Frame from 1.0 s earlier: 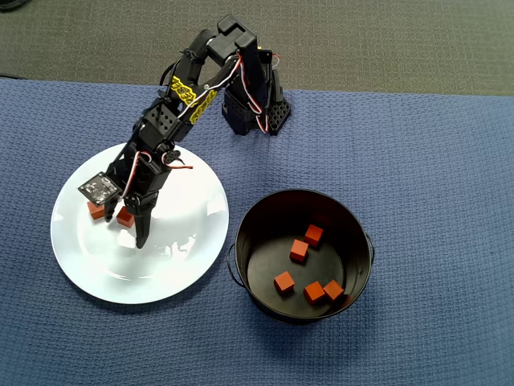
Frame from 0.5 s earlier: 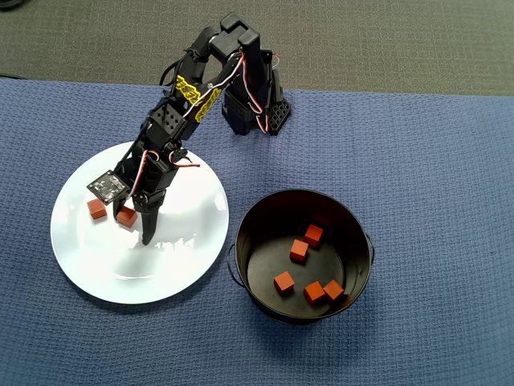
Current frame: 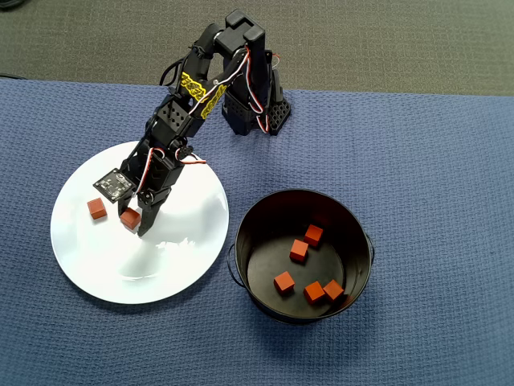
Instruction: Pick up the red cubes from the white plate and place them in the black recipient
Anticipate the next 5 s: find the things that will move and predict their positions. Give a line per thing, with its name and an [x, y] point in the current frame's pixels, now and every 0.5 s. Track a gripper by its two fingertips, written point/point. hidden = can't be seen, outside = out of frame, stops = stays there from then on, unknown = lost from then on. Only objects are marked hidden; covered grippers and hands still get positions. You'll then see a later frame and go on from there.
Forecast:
red cube: [130, 218] [127, 216] [140, 212] [259, 224] [324, 261] [310, 269] stops
red cube: [96, 208] [96, 208] [96, 208] [96, 208] [96, 208] [96, 208] [96, 208] [96, 208] [95, 204] [93, 197] [172, 198]
gripper: [122, 223]/[131, 231] [124, 222]/[126, 223] [116, 213]/[117, 215] [267, 216]/[267, 218] [228, 207]/[253, 227] [82, 198]/[105, 228] [70, 197]/[88, 225] [80, 202]/[90, 218] [90, 206]/[95, 215] [89, 204]/[90, 206] [167, 195]/[166, 197]

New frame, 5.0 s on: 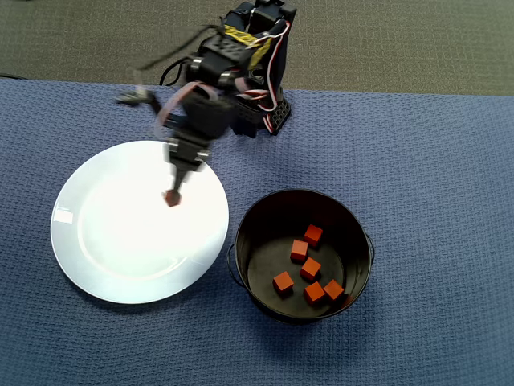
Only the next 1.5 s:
red cube: [172, 198] [310, 263] [325, 265] [325, 265]
gripper: [167, 195]/[166, 197] [312, 225]/[317, 236] [242, 182]/[241, 188] [248, 173]/[248, 180]

